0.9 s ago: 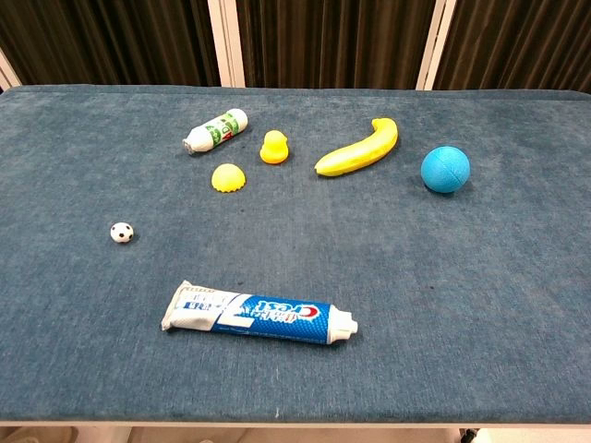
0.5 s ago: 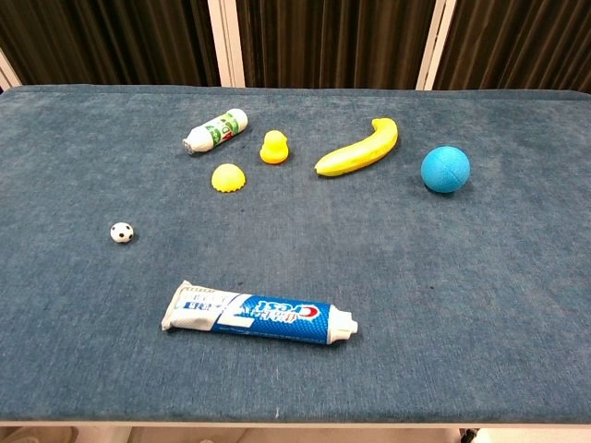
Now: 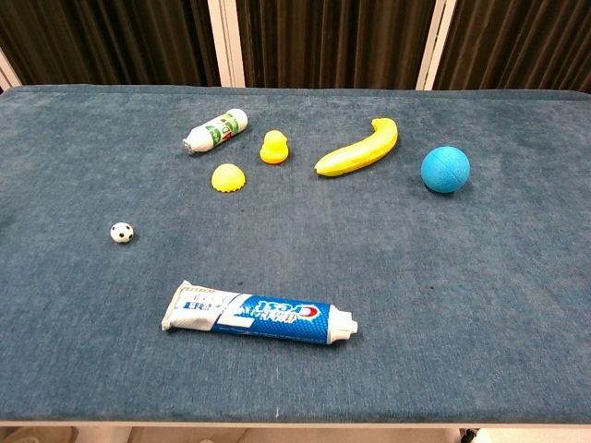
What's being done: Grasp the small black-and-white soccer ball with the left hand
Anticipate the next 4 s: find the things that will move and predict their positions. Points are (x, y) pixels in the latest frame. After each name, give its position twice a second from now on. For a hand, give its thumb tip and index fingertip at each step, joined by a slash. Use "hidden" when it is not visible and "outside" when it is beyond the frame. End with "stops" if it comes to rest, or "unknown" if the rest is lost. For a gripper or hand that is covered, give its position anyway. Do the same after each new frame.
left robot hand: outside outside (45, 230)/(82, 174) (77, 241)/(100, 207) (102, 247)/(121, 219) (125, 248)/(142, 221) (130, 240)/(138, 223) (124, 237)/(132, 220) (120, 234)/(129, 219)

